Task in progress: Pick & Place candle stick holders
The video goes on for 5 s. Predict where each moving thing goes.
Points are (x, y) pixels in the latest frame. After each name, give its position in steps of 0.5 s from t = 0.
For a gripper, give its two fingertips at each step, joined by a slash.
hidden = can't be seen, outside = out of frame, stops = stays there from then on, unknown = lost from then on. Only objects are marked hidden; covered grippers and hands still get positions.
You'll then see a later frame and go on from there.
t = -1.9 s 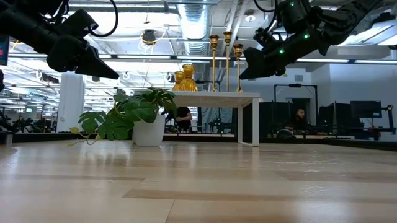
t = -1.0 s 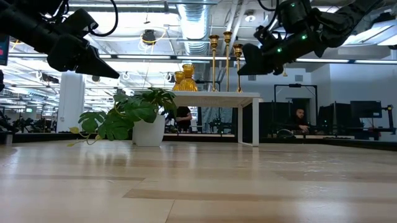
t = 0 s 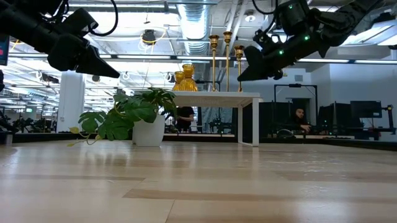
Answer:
robot's left gripper: (118, 74)/(118, 74) (118, 74)/(118, 74) (118, 74)/(118, 74) (118, 74)/(118, 74) (118, 74)/(118, 74) (118, 74)/(118, 74) (97, 59)/(97, 59) (89, 39)/(89, 39) outside outside outside
robot's right gripper: (238, 79)/(238, 79) (244, 77)/(244, 77) (240, 76)/(240, 76) (240, 79)/(240, 79) (240, 88)/(240, 88) (234, 80)/(234, 80) (233, 76)/(233, 76) (233, 76)/(233, 76) (233, 72)/(233, 72) stops

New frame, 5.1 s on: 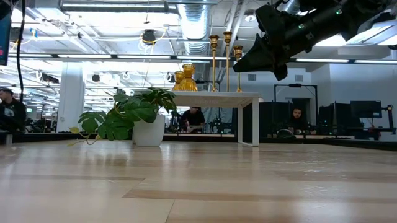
amber glass candle holder: hidden hidden hidden hidden (7, 85) (105, 49) (152, 59) (164, 72) (161, 75) (162, 76) (164, 76)
robot's left gripper: outside outside outside outside outside (103, 18)/(103, 17) (150, 45)/(150, 44) (164, 60)/(165, 59) (160, 65)/(160, 64) (160, 65)/(161, 64) (163, 66)/(164, 66)
robot's right gripper: (234, 70)/(234, 70) (234, 70)/(234, 70) (234, 70)/(234, 70) (236, 73)/(236, 73) (238, 77)/(238, 77) (247, 91)/(247, 91) (245, 92)/(245, 92) (248, 90)/(248, 90) stops

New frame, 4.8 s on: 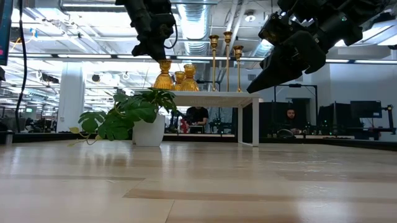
robot's left gripper: (163, 66)/(163, 65) (161, 68)/(163, 66) (160, 58)/(162, 56) (160, 5)/(160, 5) outside (143, 6)/(143, 6) (144, 11)/(144, 11) (145, 25)/(145, 25) stops
robot's right gripper: (248, 91)/(248, 91) (250, 93)/(250, 93) (250, 93)/(250, 93) (249, 91)/(249, 91) (244, 74)/(244, 74) (274, 32)/(274, 32) outside outside (328, 11)/(328, 11) (317, 31)/(317, 31) (316, 53)/(316, 53)

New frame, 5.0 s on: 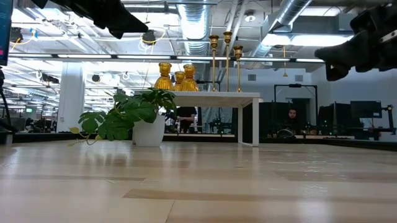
robot's left gripper: (146, 28)/(146, 28) (146, 28)/(146, 28) (146, 28)/(146, 28) (146, 28)/(146, 28) (145, 25)/(145, 25) (126, 0)/outside outside outside outside outside (95, 27)/(95, 26)

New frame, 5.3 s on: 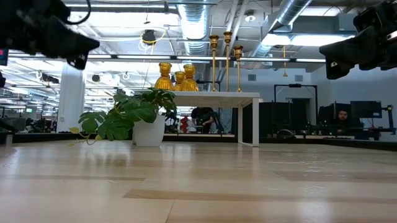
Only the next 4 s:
robot's left gripper: (98, 45)/(98, 44) (96, 68)/(96, 68) (96, 80)/(95, 80) (93, 95)/(93, 95) (91, 104)/(91, 104) (92, 103)/(92, 102) stops

